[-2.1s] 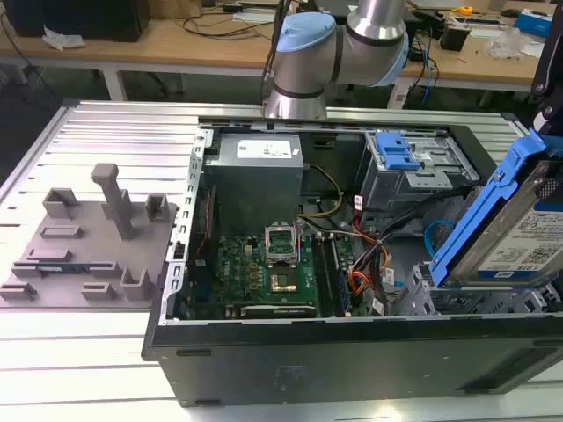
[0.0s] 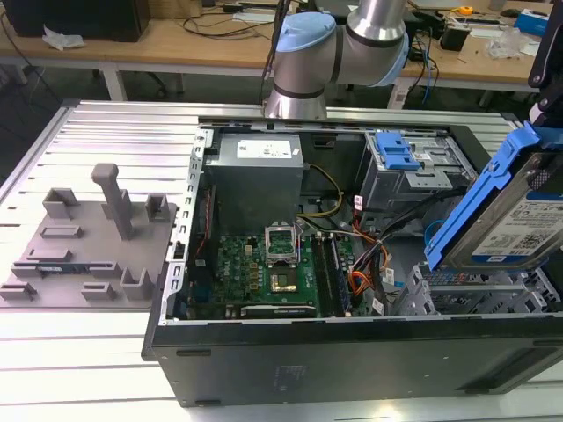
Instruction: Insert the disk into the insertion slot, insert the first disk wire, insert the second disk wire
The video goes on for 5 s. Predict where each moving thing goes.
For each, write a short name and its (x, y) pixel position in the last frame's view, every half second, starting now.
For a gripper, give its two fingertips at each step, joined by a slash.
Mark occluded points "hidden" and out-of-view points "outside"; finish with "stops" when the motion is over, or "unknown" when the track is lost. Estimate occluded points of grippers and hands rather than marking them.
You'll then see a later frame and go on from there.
hard disk in blue caddy: (521, 206) (522, 205) (523, 204) (525, 203) (526, 202) (522, 204) (520, 208) (519, 209) (518, 211) (515, 213) (513, 216)
gripper: (526, 161)/(546, 188) (530, 162)/(550, 189) (530, 162)/(550, 189) (529, 159)/(548, 185) (528, 156)/(547, 181) (521, 161)/(539, 185) (517, 166)/(534, 191) (517, 167)/(534, 191) (517, 169)/(534, 194) (514, 173)/(531, 197) (512, 176)/(529, 200)

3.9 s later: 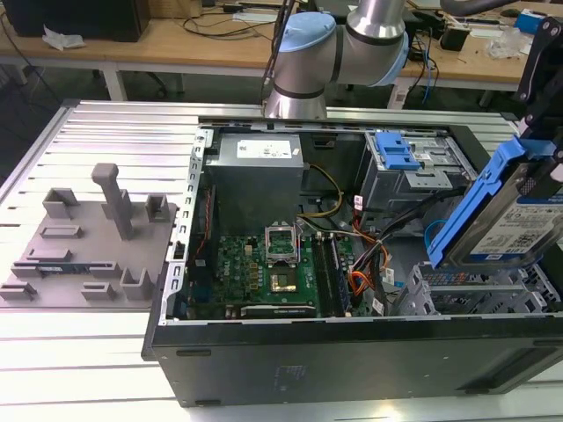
hard disk in blue caddy: (518, 210) (516, 213) (514, 215) (512, 218) (509, 221) (508, 223) (504, 229) (500, 239) (496, 246) (487, 257) (474, 271)
gripper: (517, 169)/(534, 193) (515, 172)/(532, 196) (512, 175)/(529, 200) (510, 179)/(526, 203) (509, 181)/(524, 206) (507, 185)/(523, 209) (503, 191)/(518, 216) (499, 197)/(514, 221) (493, 205)/(507, 229) (487, 209)/(504, 239) (485, 203)/(508, 245)

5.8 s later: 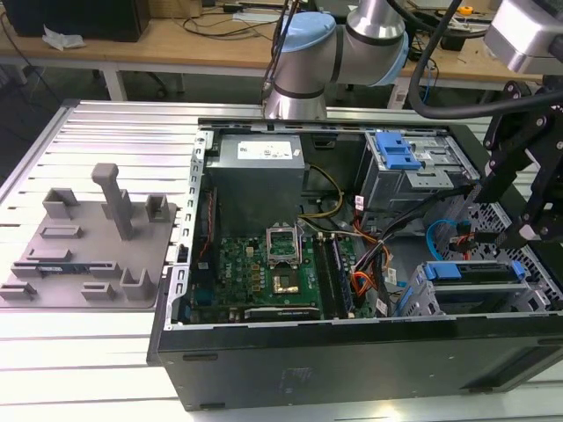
gripper: (485, 203)/(508, 245) (485, 203)/(508, 245) (481, 198)/(503, 238) (473, 190)/(496, 224) (480, 192)/(506, 222) (476, 190)/(500, 219) (472, 176)/(494, 201) (497, 178)/(523, 203) (499, 182)/(524, 206) (496, 187)/(518, 211) (495, 191)/(520, 216)

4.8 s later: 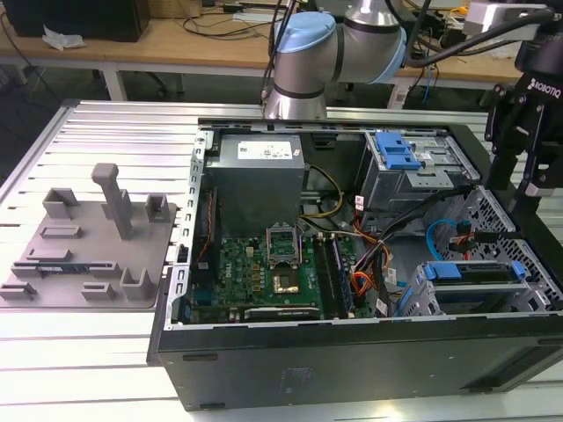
gripper: (496, 189)/(520, 213) (494, 192)/(520, 217) (496, 195)/(522, 219) (497, 199)/(520, 223) (492, 205)/(514, 229) (490, 214)/(508, 234) (492, 219)/(507, 235) (485, 222)/(500, 238) (490, 223)/(505, 239) (487, 227)/(501, 242) (489, 230)/(496, 238)

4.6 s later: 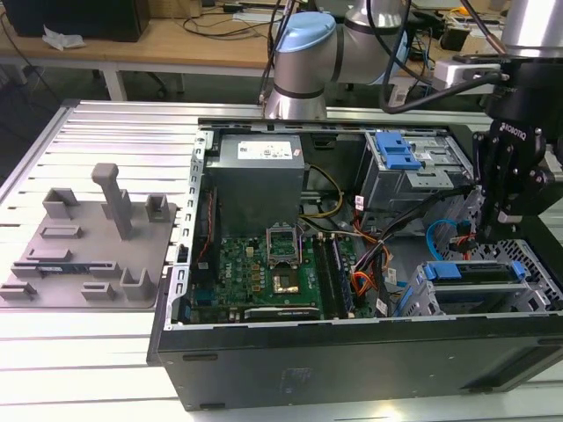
gripper: (488, 228)/(499, 240) (489, 230)/(496, 238) (484, 231)/(491, 239) (483, 230)/(490, 238) (485, 232)/(488, 235) (485, 232)/(487, 236) (486, 232)/(489, 236) (484, 232)/(487, 235) (477, 222)/(480, 226) (483, 225)/(485, 229) (488, 231)/(490, 235)

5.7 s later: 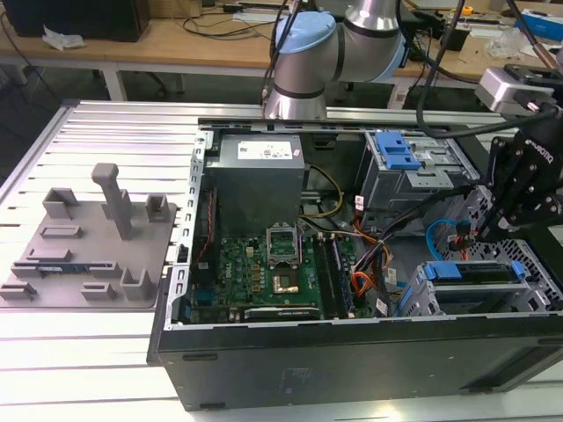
gripper: (490, 234)/(492, 238) (490, 235)/(493, 239) (492, 237)/(494, 242) (491, 237)/(494, 242) (490, 238)/(493, 242) (490, 239)/(492, 243) (490, 239)/(492, 243) (491, 241)/(493, 245) (492, 244)/(494, 248) (493, 244)/(496, 249) (497, 243)/(500, 248)

